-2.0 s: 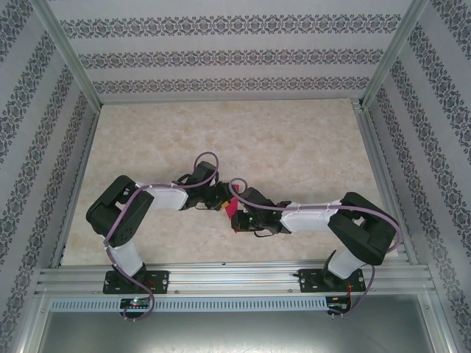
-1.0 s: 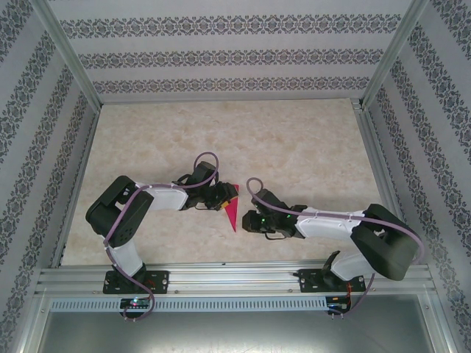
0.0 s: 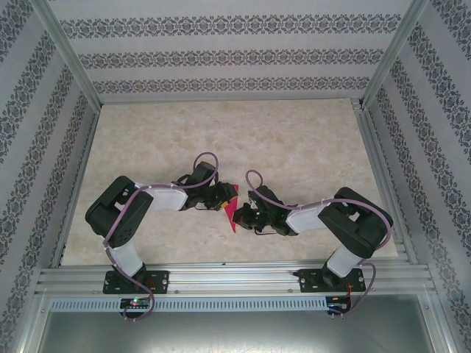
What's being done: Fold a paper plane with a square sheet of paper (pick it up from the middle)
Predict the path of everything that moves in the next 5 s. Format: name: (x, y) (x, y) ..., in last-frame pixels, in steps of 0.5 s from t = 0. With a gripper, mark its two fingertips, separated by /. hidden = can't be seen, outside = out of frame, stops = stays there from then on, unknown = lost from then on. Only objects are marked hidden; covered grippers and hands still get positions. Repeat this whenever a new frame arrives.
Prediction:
red folded paper: (230, 203) (230, 204) (230, 205) (230, 205) (229, 206) (229, 206) (229, 207) (227, 207) (225, 207) stops
robot's left gripper: (229, 202)/(236, 196) (229, 203)/(236, 197) (229, 203)/(236, 197) (229, 203)/(236, 197) (228, 203)/(236, 197) (229, 204)/(236, 198) (228, 204)/(235, 198) (226, 204)/(232, 197) (225, 206)/(231, 198) (221, 195)/(231, 187) (215, 203)/(224, 199)
robot's right gripper: (232, 220)/(233, 220) (229, 223)/(230, 223) (236, 221)/(240, 222) (227, 217)/(227, 218) (225, 223)/(225, 223) (227, 231)/(228, 231) (237, 237)/(238, 238) (226, 216)/(227, 216) (225, 217)/(226, 217) (229, 220)/(229, 220) (231, 220)/(231, 220)

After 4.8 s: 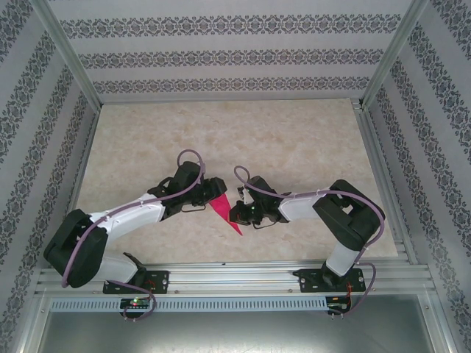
robot's left gripper: (216, 193)/(225, 188) (218, 206)/(228, 202) (214, 200)/(223, 196) (197, 191)/(205, 185) (212, 192)/(220, 189) (217, 201)/(225, 197) (218, 200)/(225, 197) (218, 200)/(225, 197) (218, 200)/(225, 197) (218, 200)/(225, 196) (217, 193)/(227, 189)
robot's right gripper: (230, 220)/(230, 220) (231, 220)/(231, 220) (231, 220)/(231, 220) (231, 220)/(231, 220) (230, 220)/(231, 220) (231, 219)/(231, 220) (222, 216)/(223, 216) (232, 230)/(235, 231) (244, 241)/(246, 241) (229, 220)/(232, 221) (231, 224)/(231, 224)

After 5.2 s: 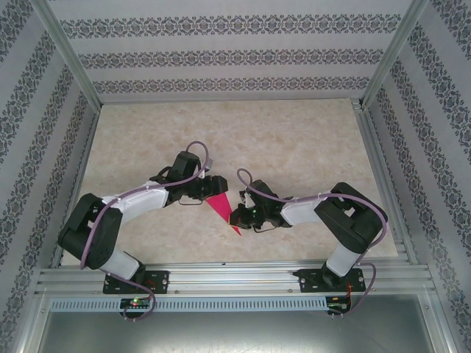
robot's left gripper: (219, 192)/(229, 189) (217, 200)/(226, 196) (193, 188)/(202, 183) (186, 185)/(196, 179) (199, 197)/(215, 194) (208, 201)/(226, 201) (207, 204)/(221, 204) (202, 209)/(208, 209) stops
robot's right gripper: (230, 224)/(230, 224) (229, 224)/(230, 224) (229, 223)/(229, 223) (225, 222)/(226, 223) (247, 201)/(253, 204) (256, 208)/(263, 212) (248, 209)/(255, 212) (231, 210)/(240, 212) (222, 212)/(230, 214) stops

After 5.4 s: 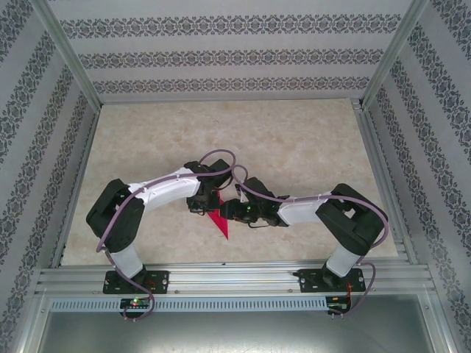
red folded paper: (216, 210) (216, 210) (216, 210) (216, 210) (216, 210) (219, 209) (234, 200) (242, 199) (242, 200) (240, 199) (238, 196)
robot's left gripper: (202, 210)/(207, 210) (202, 210)/(207, 210) (202, 210)/(207, 210) (203, 210)/(207, 210) (201, 210)/(206, 210) (202, 209)/(207, 208) (192, 193)/(199, 191) (178, 197)/(186, 194) stops
robot's right gripper: (220, 213)/(230, 216) (219, 217)/(227, 218) (219, 217)/(227, 218) (216, 216)/(226, 218) (215, 217)/(226, 218) (218, 217)/(222, 217) (235, 202)/(235, 202) (244, 204)/(247, 203) (243, 204)/(245, 204) (242, 208)/(248, 207) (238, 206)/(247, 205)

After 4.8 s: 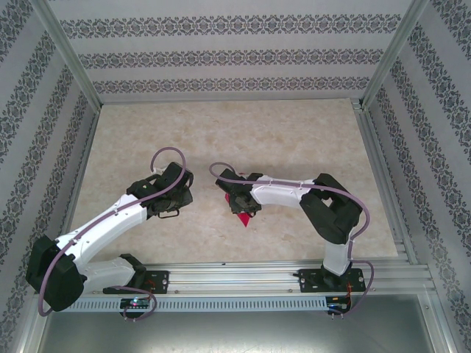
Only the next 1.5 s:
red folded paper: (239, 199) (237, 193) (240, 188) (240, 188)
robot's left gripper: (178, 198)/(186, 195) (177, 198)/(186, 195) (172, 193)/(181, 190) (115, 184)/(142, 172)
robot's right gripper: (239, 207)/(248, 207) (237, 201)/(246, 200) (231, 182)/(250, 182) (315, 165)/(341, 171)

